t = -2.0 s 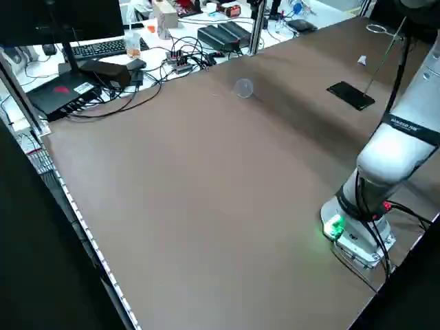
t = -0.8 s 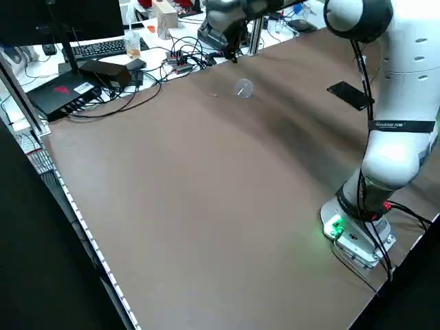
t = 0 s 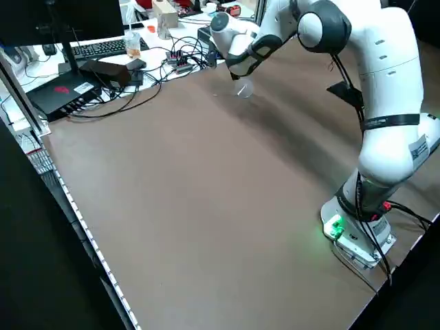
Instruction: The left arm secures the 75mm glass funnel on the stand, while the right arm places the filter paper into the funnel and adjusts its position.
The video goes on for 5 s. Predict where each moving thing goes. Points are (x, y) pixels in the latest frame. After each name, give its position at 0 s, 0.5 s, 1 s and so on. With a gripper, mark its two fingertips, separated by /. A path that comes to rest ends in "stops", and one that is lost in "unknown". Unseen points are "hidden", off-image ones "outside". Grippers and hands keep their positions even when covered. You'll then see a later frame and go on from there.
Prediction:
clear glass funnel: (243, 88) (243, 88) (244, 87) (248, 80) (256, 66) (265, 51) (282, 41) (303, 33) (323, 25) (328, 21) (327, 18)
left gripper: (238, 81)/(232, 73) (240, 88)/(238, 77) (243, 88)/(241, 79) (248, 80)/(245, 73) (256, 63)/(256, 56) (265, 45)/(266, 39) (279, 35)/(282, 29) (298, 28)/(300, 23) (316, 21)/(318, 16) (322, 16)/(325, 12) (325, 12)/(328, 9)
right gripper: outside outside outside outside outside (361, 52)/(371, 52) (360, 52)/(369, 52) (359, 54)/(367, 54) (358, 55)/(364, 55) (358, 53)/(363, 52) (358, 50)/(362, 49)

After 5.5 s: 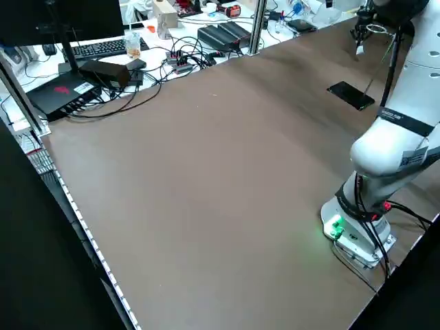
clear glass funnel: (327, 16) (326, 16) (326, 16) (324, 15) (322, 15) (325, 15) (341, 13) (357, 11) (372, 10) (380, 12) (379, 15)
white folded filter paper: (360, 49) (371, 38) (380, 29) stops
left gripper: (328, 8)/(331, 6) (328, 8)/(331, 6) (328, 8)/(331, 6) (327, 9)/(330, 7) (327, 10)/(329, 8) (333, 12)/(336, 10) (346, 11)/(350, 8) (360, 9)/(364, 6) (372, 7)/(378, 5) (378, 8)/(385, 6) (377, 10)/(384, 9)
right gripper: (358, 46)/(361, 45) (368, 35)/(370, 34) (376, 25)/(379, 25) stops

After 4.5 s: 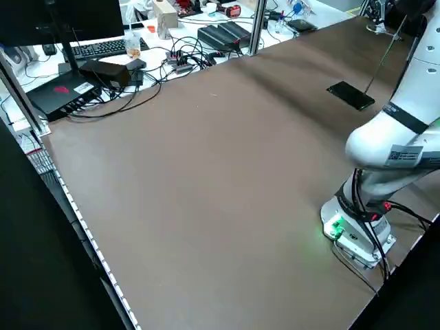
clear glass funnel: (380, 12) (379, 15) (378, 18) (377, 23) (376, 27) (376, 31) stops
left gripper: (379, 8)/(385, 6) (377, 10)/(384, 9) (376, 11)/(384, 11) (372, 12)/(386, 14) (368, 13)/(389, 16) (359, 14)/(385, 18) (326, 16)/(352, 18) (297, 19)/(321, 20) (274, 24)/(296, 25) (256, 28)/(276, 29) (248, 29)/(268, 29)

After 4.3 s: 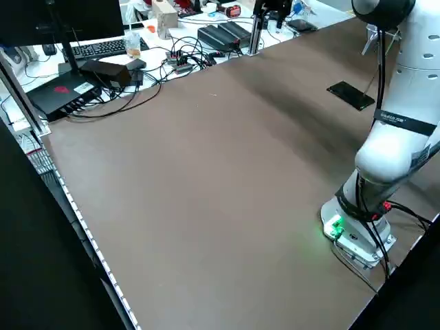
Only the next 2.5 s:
left gripper: (258, 27)/(278, 29) (251, 28)/(271, 29) (243, 29)/(263, 29) (238, 27)/(259, 26) (242, 20)/(261, 18) (243, 19)/(262, 17)

